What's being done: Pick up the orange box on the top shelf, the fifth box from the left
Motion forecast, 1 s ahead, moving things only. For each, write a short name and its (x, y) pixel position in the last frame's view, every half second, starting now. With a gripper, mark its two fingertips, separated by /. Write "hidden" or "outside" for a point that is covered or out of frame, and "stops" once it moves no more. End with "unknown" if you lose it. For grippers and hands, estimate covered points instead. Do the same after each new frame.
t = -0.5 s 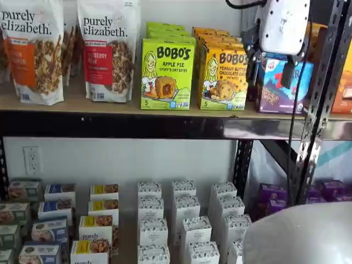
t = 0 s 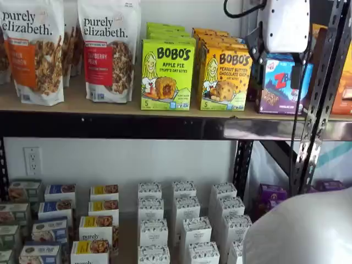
white robot gripper with black fingers: (259, 87)/(295, 89) (258, 85)/(294, 87) (249, 81)/(283, 84)

